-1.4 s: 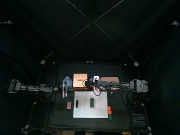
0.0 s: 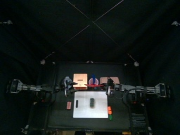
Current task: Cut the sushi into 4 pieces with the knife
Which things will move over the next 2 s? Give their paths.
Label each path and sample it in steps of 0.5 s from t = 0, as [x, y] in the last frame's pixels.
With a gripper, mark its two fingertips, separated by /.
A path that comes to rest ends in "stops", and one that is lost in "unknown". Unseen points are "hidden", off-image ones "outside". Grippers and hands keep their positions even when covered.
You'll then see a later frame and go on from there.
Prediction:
red plastic knife: [94, 86] [92, 89] [91, 91] stops
left gripper: [78, 84]/[78, 90] [82, 86]/[82, 92] [83, 87]/[84, 93] [84, 87]/[84, 93] [84, 89]/[84, 92]
right gripper: [100, 85]/[100, 87] [96, 89]/[96, 90] [94, 90]/[94, 91] stops

